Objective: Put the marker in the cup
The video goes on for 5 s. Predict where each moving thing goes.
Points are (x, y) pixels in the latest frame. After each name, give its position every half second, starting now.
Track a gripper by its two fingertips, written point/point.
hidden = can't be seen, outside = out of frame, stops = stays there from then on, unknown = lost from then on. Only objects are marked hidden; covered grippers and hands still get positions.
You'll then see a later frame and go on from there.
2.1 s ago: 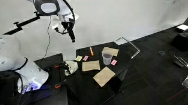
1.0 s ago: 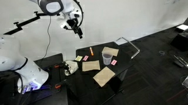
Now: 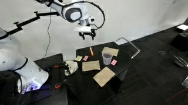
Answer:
gripper: (93, 40)/(85, 39) (95, 45)/(86, 46) (95, 47)/(86, 47) (94, 47)/(86, 47) (95, 47)/(87, 48) (94, 48)/(87, 49) (95, 48)/(88, 50) (95, 49)/(87, 51) (93, 51)/(88, 52) (92, 51)/(90, 51) (92, 50)/(90, 51)

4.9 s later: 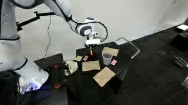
orange and white marker: (91, 51) (92, 47) (93, 41) (95, 37) (96, 35) (96, 35) (98, 34) (102, 34) (106, 34) (109, 35) (109, 37)
gripper: (92, 51)/(90, 51) (93, 47)/(92, 47) (95, 41)/(93, 40) (97, 36)/(95, 35) (98, 34)/(97, 33) (98, 34)/(97, 34) (100, 34)/(99, 34) (104, 34)/(103, 33) (107, 34)/(107, 33) (111, 33)/(111, 32) (109, 38)/(110, 37)

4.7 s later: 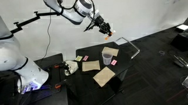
orange and white marker: (110, 35) (108, 38) (108, 40) (108, 44) (108, 46) (109, 49) (109, 51) (108, 56) (107, 60) stops
gripper: (111, 35)/(112, 34) (108, 38)/(110, 37) (107, 40)/(109, 40) (108, 44)/(110, 43) (108, 47)/(110, 46) (108, 50)/(110, 50) (109, 52)/(111, 51) (108, 53)/(110, 53) (105, 53)/(112, 51) (102, 48)/(112, 47) (100, 40)/(112, 39)

